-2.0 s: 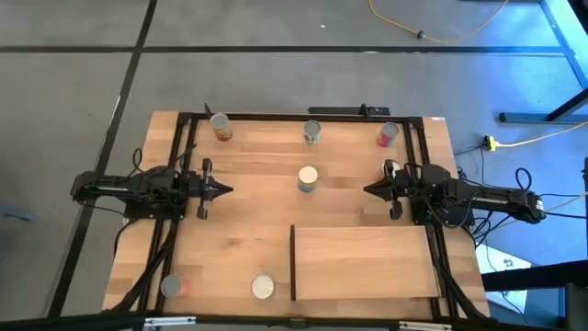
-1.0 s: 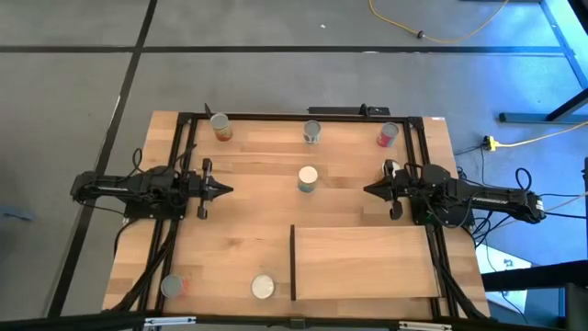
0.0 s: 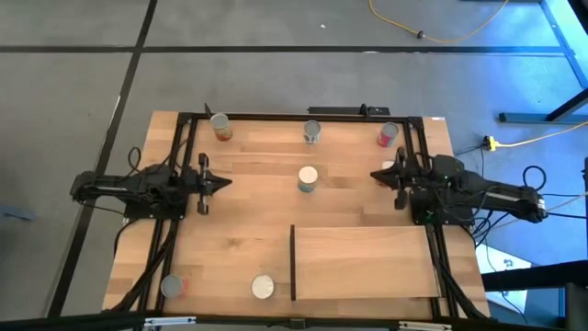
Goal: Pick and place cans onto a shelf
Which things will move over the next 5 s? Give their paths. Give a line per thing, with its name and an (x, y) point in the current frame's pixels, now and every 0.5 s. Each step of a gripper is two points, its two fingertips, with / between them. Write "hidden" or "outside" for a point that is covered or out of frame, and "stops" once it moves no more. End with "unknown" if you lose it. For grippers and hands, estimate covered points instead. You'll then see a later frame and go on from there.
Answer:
orange-labelled can: (387, 175) (387, 175) (387, 175) (387, 175) (387, 175) (387, 175) (387, 175) (387, 175) (388, 170) hidden (373, 198)
robot's left gripper: (232, 181)/(232, 181) (227, 175)/(227, 175) (229, 168)/(229, 168) (229, 168)/(229, 168) (229, 168)/(229, 168) (229, 168)/(229, 168) (229, 168)/(229, 168) (229, 168)/(229, 168) (229, 168)/(229, 168) (229, 175)/(229, 175) (229, 175)/(229, 175)
robot's right gripper: (370, 173)/(370, 172) (379, 162)/(380, 162) (383, 172)/(383, 172) (382, 175)/(383, 174) (382, 174)/(386, 173) (383, 173)/(386, 172) (383, 173)/(386, 172) (384, 174)/(384, 174) (383, 168)/(383, 168) (383, 165)/(383, 165) (379, 192)/(379, 192)

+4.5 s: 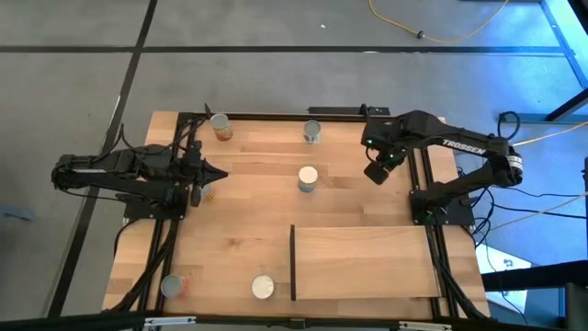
orange-labelled can: hidden (373, 198) (390, 226) (404, 246) (405, 245) (405, 245) (405, 245) (406, 245) (406, 245) (408, 248) (412, 255)
robot's right gripper: (383, 165)/(383, 165) (379, 192)/(379, 192) (397, 229)/(397, 229) (418, 253)/(418, 253) (413, 257)/(413, 255) (415, 256)/(414, 251) (399, 237)/(399, 232) (389, 219)/(389, 219) (390, 217)/(390, 217) (400, 229)/(400, 229) (407, 238)/(407, 238)

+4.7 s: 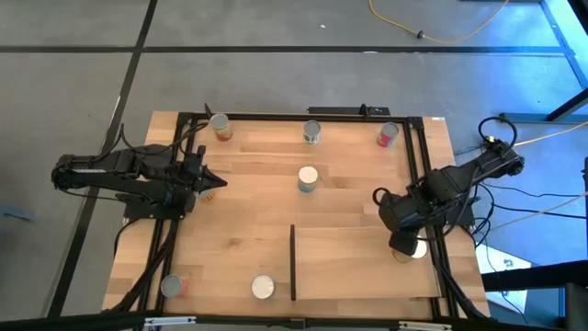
orange-labelled can: (409, 249) (415, 259) (421, 269) (423, 273) stops
robot's left gripper: (228, 185)/(228, 185) (228, 185)/(228, 185) (228, 185)/(228, 185) (228, 185)/(228, 185) (230, 181)/(230, 181) (238, 168)/(238, 168) (255, 155)/(255, 157) stops
robot's right gripper: (402, 232)/(402, 232) (411, 243)/(411, 242) (413, 255)/(413, 255) (408, 249)/(408, 249) (398, 230)/(398, 230) (393, 223)/(393, 223) (383, 206)/(383, 205) (346, 169)/(346, 169) (333, 152)/(335, 150) (320, 162)/(323, 159) (312, 169)/(316, 165)

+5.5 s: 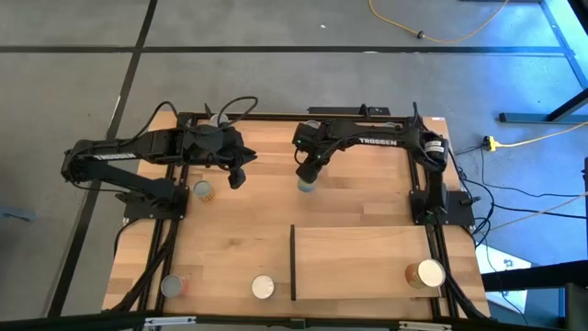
blue-labelled can: (308, 179) (307, 179) (307, 176) (310, 169) (313, 178) (319, 194) (339, 210) (369, 221) (388, 229) (396, 237) (405, 245)
robot's left gripper: (257, 153)/(258, 156) (257, 153)/(258, 156) (257, 153)/(258, 156) (258, 160)/(259, 163) (255, 163)/(256, 167) stops
robot's right gripper: (311, 167)/(314, 163) (311, 166)/(312, 165) (311, 165)/(311, 165) (312, 159)/(312, 159) (317, 164)/(317, 164) (328, 182)/(328, 182) (347, 197)/(347, 197) (380, 209)/(380, 209) (402, 219)/(402, 219) (414, 226)/(414, 226) (416, 228)/(416, 228)

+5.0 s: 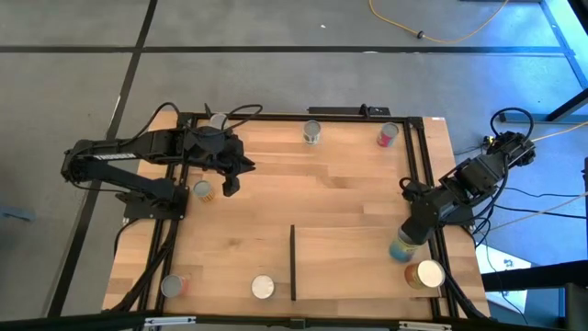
robot's left gripper: (255, 165)/(256, 168) (255, 165)/(256, 168) (255, 165)/(256, 168) (255, 165)/(256, 168) (255, 165)/(256, 168) (255, 165)/(256, 168) (255, 165)/(256, 168) (255, 165)/(256, 168) (255, 165)/(256, 168) (255, 165)/(256, 168) (246, 202)/(246, 205)
robot's right gripper: (416, 228)/(416, 228) (416, 228)/(416, 228) (416, 229)/(416, 228) (413, 225)/(413, 224) (388, 231)/(389, 231) (382, 237)/(382, 236) (391, 234)/(391, 234) (392, 236)/(392, 235) (395, 240)/(395, 239) (383, 225)/(383, 224) (373, 202)/(373, 202)

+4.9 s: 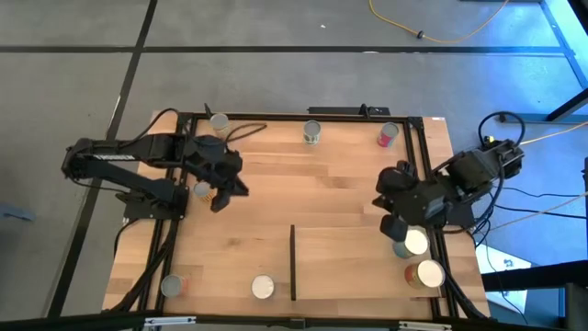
robot's left gripper: (248, 194)/(248, 197) (242, 223)/(241, 225) (244, 246)/(242, 251) (257, 268)/(256, 273) (264, 272)/(263, 277) (263, 274)/(263, 279) (262, 272)/(262, 277) (263, 270)/(262, 275) (264, 271)/(264, 276) (268, 276)/(268, 281) (269, 276)/(269, 277)

